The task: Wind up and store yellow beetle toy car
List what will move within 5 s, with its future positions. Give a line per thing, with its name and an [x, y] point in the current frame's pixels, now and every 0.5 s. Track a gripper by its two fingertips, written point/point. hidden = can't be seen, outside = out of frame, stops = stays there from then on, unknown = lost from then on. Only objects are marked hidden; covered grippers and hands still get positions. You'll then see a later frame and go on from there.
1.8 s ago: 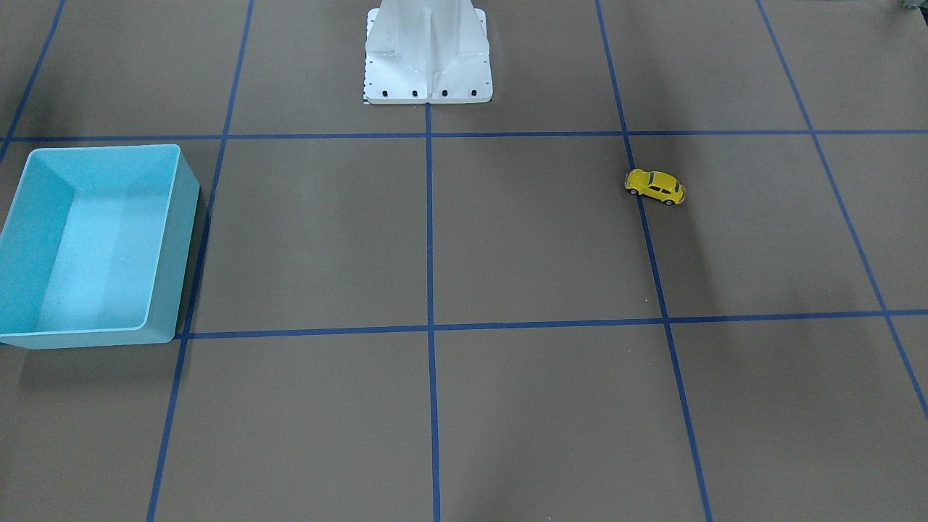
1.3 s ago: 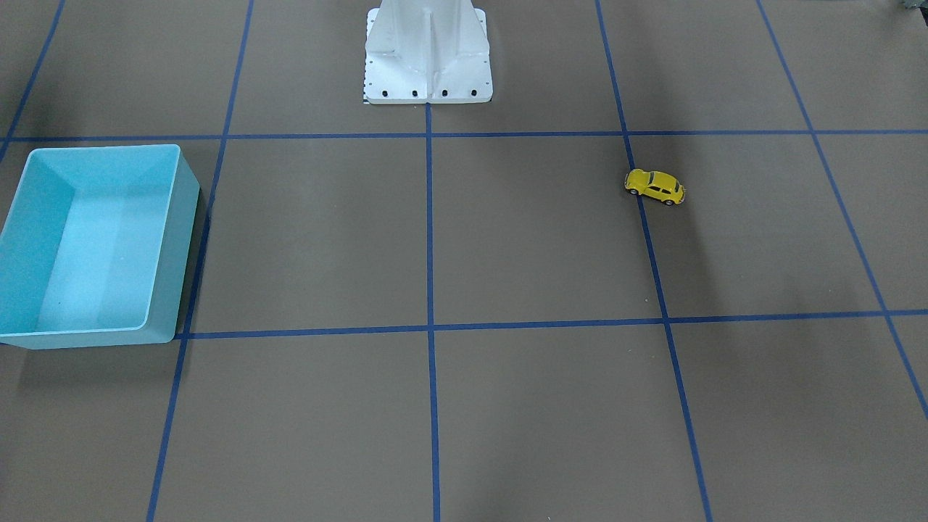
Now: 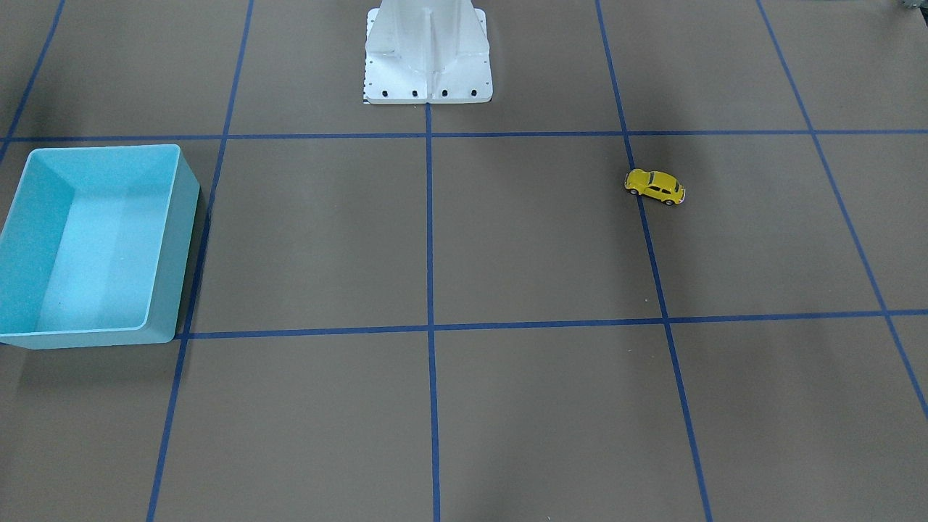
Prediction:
robot's left gripper: outside [896, 226]/[840, 205] [742, 216]/[697, 182] [665, 183]/[642, 145] [640, 166]/[641, 129] [642, 169]/[648, 133] [639, 181]/[646, 145] [636, 191]/[643, 156] [634, 196]/[642, 162] stops

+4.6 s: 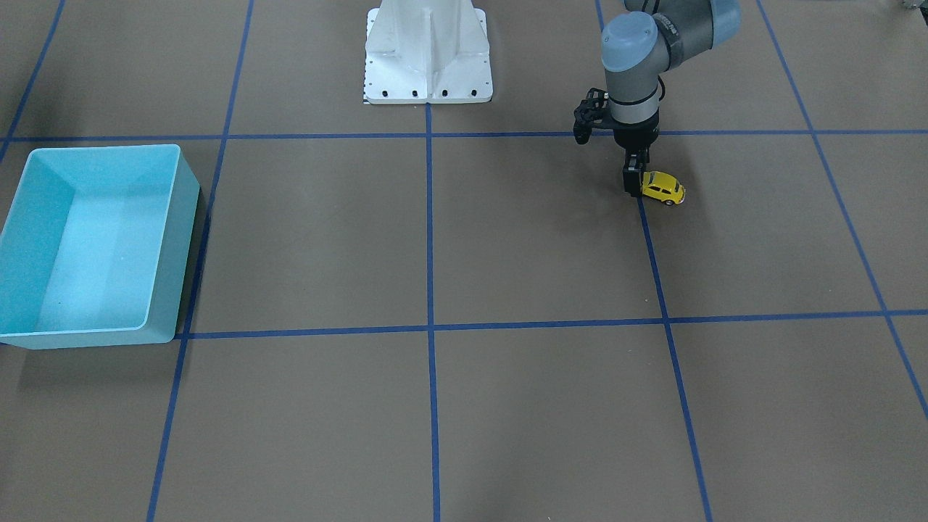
yellow beetle toy car: [654, 186] [654, 186] [655, 186] [659, 192] [678, 221] [696, 250] [710, 274] [694, 277] [678, 280] [663, 282] [655, 271]
robot's left gripper: [635, 197]/[642, 165] [635, 196]/[641, 169] [632, 195]/[638, 168] [633, 192]/[637, 173] [677, 213]/[675, 193] [716, 258]/[707, 235] [683, 288]/[679, 262] [657, 298]/[653, 272] [650, 299]/[645, 273] [641, 291]/[636, 266] [632, 277]/[627, 252]

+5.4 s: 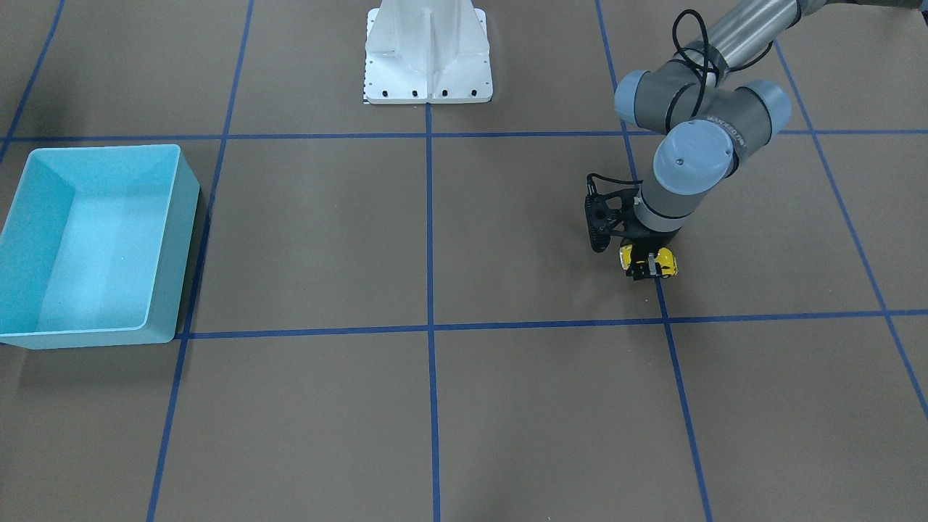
yellow beetle toy car: [648, 261] [648, 261] [650, 261] [651, 261] [655, 260] [663, 257] [670, 254] [676, 251] [682, 249] [689, 247] [694, 246]
robot's left gripper: [630, 273]/[625, 249] [629, 273]/[625, 248] [630, 273]/[625, 249] [629, 274]/[625, 250] [635, 273]/[630, 249] [642, 270]/[637, 247] [648, 265]/[644, 242] [654, 262]/[650, 239] [658, 261]/[654, 238] [664, 259]/[661, 237] [669, 258]/[666, 235]

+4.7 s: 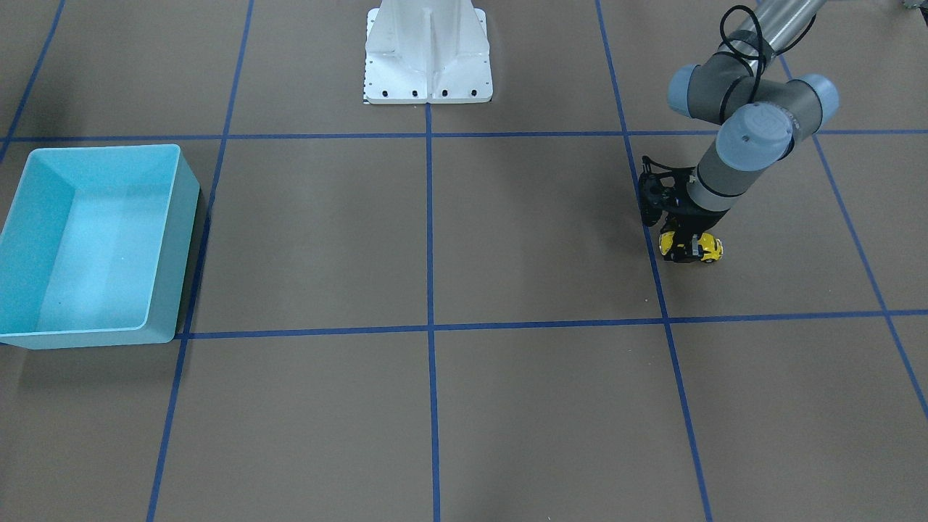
yellow beetle toy car: [692, 246] [696, 246] [701, 246] [706, 246] [711, 248] [716, 249] [722, 249] [729, 248] [731, 248] [696, 242] [608, 228]
robot's left gripper: [667, 258]/[664, 236] [671, 258]/[667, 235] [675, 258]/[672, 236] [682, 257]/[680, 235] [689, 258]/[686, 236] [693, 259]/[691, 237] [700, 259]/[697, 237] [706, 258]/[704, 236] [709, 259]/[706, 236] [713, 266]/[708, 225] [714, 266]/[709, 226]

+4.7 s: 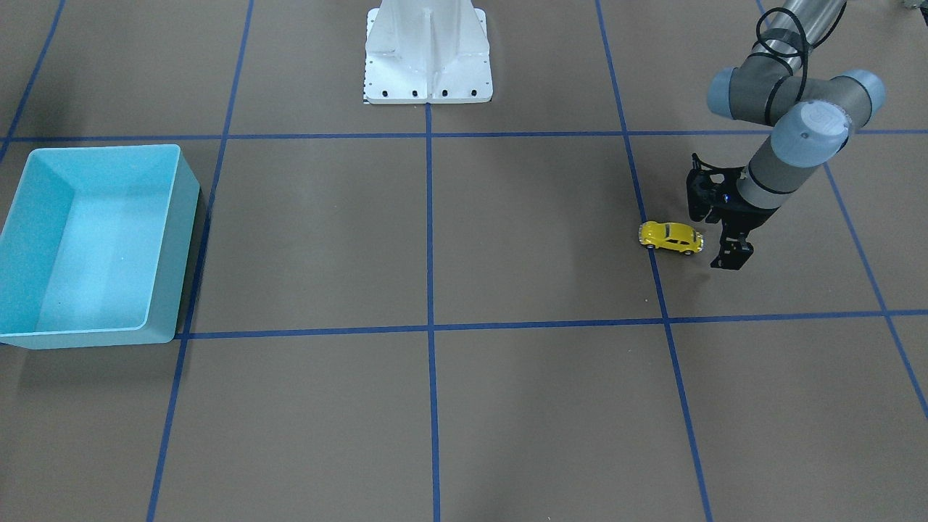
yellow beetle toy car: [671, 238] [553, 219] [434, 199] [340, 184] stops
robot's left gripper: [713, 266]/[709, 225] [717, 267]/[711, 226] [732, 272]/[724, 231] [780, 281]/[763, 238] [885, 275]/[834, 239] outside outside outside stops
robot's right gripper: outside outside outside outside [80, 127]/[2, 148] [253, 112]/[206, 151] [307, 111]/[286, 150] [320, 135]/[309, 172] [322, 150]/[310, 187] [338, 161]/[327, 197] [341, 163]/[329, 199]

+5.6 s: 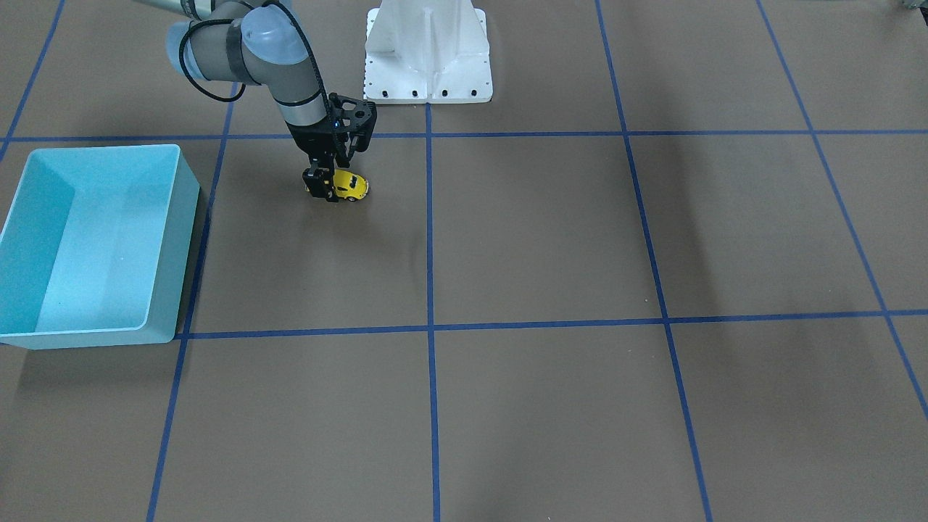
yellow beetle toy car: [336, 184] [342, 174] [291, 181] [205, 201] [119, 220] [88, 235] [104, 246] [119, 257] stops
robot's right gripper: [347, 173]/[339, 198] [354, 166]/[348, 185] [295, 161]/[287, 183] [119, 166]/[113, 191] [81, 203]/[76, 227] [100, 230]/[95, 253] [125, 238]/[121, 261] [130, 224]/[121, 266] [104, 191]/[76, 238] [20, 180]/outside outside

